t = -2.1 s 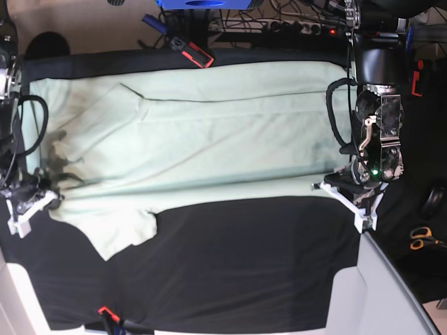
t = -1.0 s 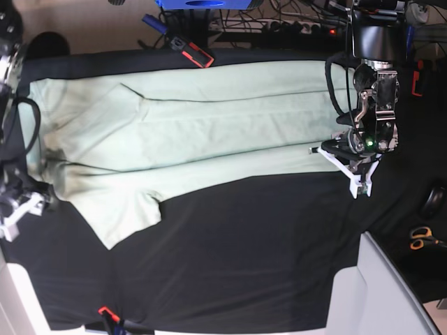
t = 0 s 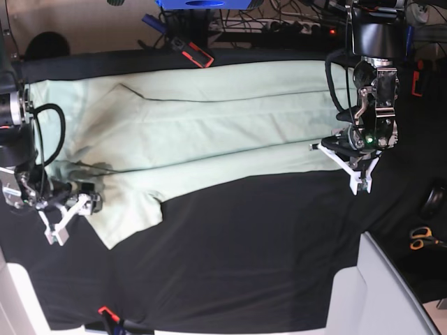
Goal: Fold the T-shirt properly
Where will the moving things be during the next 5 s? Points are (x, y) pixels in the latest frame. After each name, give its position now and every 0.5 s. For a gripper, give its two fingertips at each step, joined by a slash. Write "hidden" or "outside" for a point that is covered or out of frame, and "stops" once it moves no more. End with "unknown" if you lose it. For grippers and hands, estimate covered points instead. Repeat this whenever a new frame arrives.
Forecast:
pale green T-shirt: (186, 134) (186, 134) (186, 133) (186, 131) (186, 129) (186, 126) (186, 124) (186, 122) stops
robot's left gripper: (339, 148)/(338, 149) (338, 148)/(337, 148) (338, 149)/(337, 149) (340, 150)/(339, 150) (350, 147)/(349, 147) (342, 147)/(341, 147) (345, 139)/(344, 139) (345, 127)/(344, 127) (337, 120)/(336, 120) (338, 112)/(327, 110) (340, 134)/(321, 129)
robot's right gripper: (102, 201)/(79, 200) (97, 200)/(97, 200) (91, 203)/(91, 203) (85, 201)/(85, 201) (82, 193)/(81, 193) (81, 177)/(80, 177) (76, 166)/(75, 166) (77, 155)/(76, 155) (78, 150)/(77, 150) (85, 146)/(69, 151) (66, 171)/(45, 176)

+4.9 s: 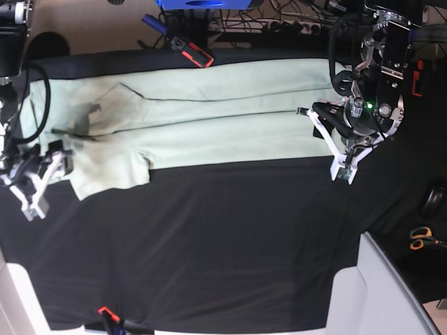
robot's left gripper: (339, 131)/(321, 126) (347, 123)/(338, 123) (358, 120)/(352, 120) (359, 117)/(353, 117) (360, 117)/(354, 117) (362, 119)/(355, 119) (367, 121)/(361, 121) (367, 121)/(361, 121) (368, 123)/(362, 123) (368, 124)/(362, 124) (393, 111)/(380, 113)
robot's right gripper: (71, 164)/(52, 168) (78, 193)/(59, 194) (94, 192)/(75, 194) (94, 186)/(76, 187) (85, 188)/(85, 188) (92, 189)/(91, 189) (101, 151)/(100, 151) (109, 119)/(108, 119) (109, 98)/(108, 98) (112, 96)/(91, 101) (103, 113)/(98, 114)

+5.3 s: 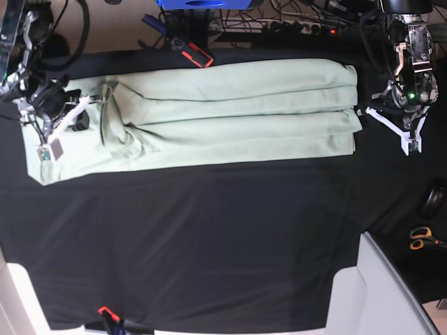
robot's left gripper: (394, 113)/(381, 115) (393, 114)/(381, 116) (394, 115)/(382, 117) (394, 114)/(381, 116) (393, 108)/(381, 111) (382, 112)/(371, 117) (379, 119)/(348, 129) (368, 103)/(340, 113) (347, 111)/(322, 116) (333, 110)/(328, 110) (328, 101)/(326, 101)
robot's right gripper: (87, 124)/(87, 124) (122, 112)/(121, 113) (132, 119)/(131, 119) (111, 140)/(111, 140) (159, 137)/(158, 137) (174, 121)/(174, 121) (167, 111)/(167, 111) (157, 111)/(157, 112) stops

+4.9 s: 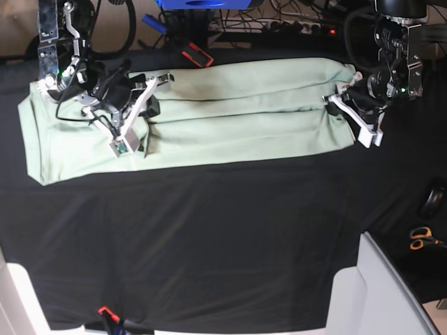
pale green T-shirt: (187, 117) (189, 117) (178, 118) (169, 119) (162, 119) (157, 121) (153, 121) (148, 121) (144, 121) stops
robot's left gripper: (329, 104)/(327, 104) (342, 110)/(340, 111) (309, 102)/(306, 102) (279, 108)/(276, 108) (238, 117)/(236, 116) (230, 126)/(227, 125) (197, 121)/(195, 120) (193, 126)/(190, 124) (177, 124)/(174, 123) (175, 133)/(173, 132) (163, 127)/(161, 126)
robot's right gripper: (157, 108)/(156, 108) (157, 108)/(156, 108) (157, 104)/(157, 104) (157, 101)/(157, 101) (157, 101)/(157, 101) (155, 107)/(154, 107) (155, 100)/(154, 100) (101, 120)/(100, 120) stops

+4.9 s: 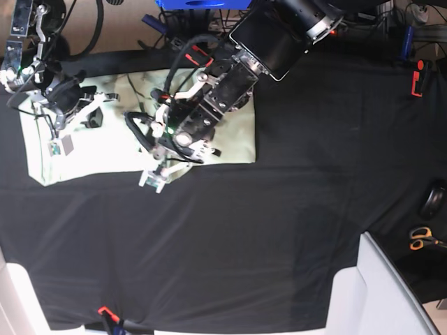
pale green T-shirt: (141, 121) (140, 121) (140, 121) (140, 121) (140, 121) (140, 121) (140, 122) (140, 122) (140, 122) (148, 126) (170, 134)
robot's left gripper: (166, 130)/(163, 128) (168, 125)/(165, 123) (159, 135)/(133, 122) (190, 154)/(167, 147) (295, 136)/(295, 136) (295, 110)/(266, 122) (260, 105)/(231, 115) (243, 110)/(212, 118) (219, 100)/(199, 105) (223, 108)/(221, 108) (255, 132)/(252, 132)
robot's right gripper: (100, 121)/(100, 121) (100, 121)/(99, 121) (100, 121)/(99, 121) (127, 112)/(127, 112) (166, 101)/(166, 101) (161, 106)/(160, 107) (160, 106)/(160, 106) (141, 112)/(141, 112) (142, 113)/(141, 113) (135, 116)/(135, 116) (93, 126)/(93, 126)

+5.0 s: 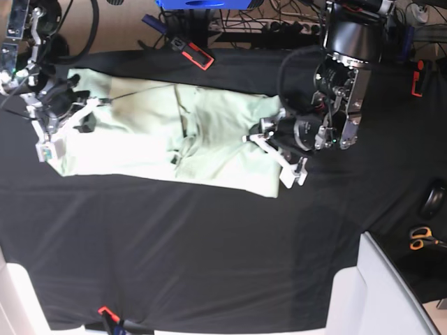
pale green T-shirt: (170, 134) (180, 133) (185, 133) (190, 133) stops
robot's left gripper: (255, 132)/(252, 132) (271, 126)/(269, 126) (327, 128)/(305, 132) (382, 134)/(356, 139) (388, 162)/(363, 173) outside outside outside outside outside outside
robot's right gripper: (93, 126)/(93, 126) (78, 134)/(78, 133) (79, 133)/(78, 133) (80, 137)/(60, 132) (127, 136)/(98, 143) (192, 112)/(164, 131) (233, 95)/(204, 111) (229, 101)/(202, 113) (239, 101)/(218, 110) (210, 140)/(188, 146) (214, 139)/(193, 144)

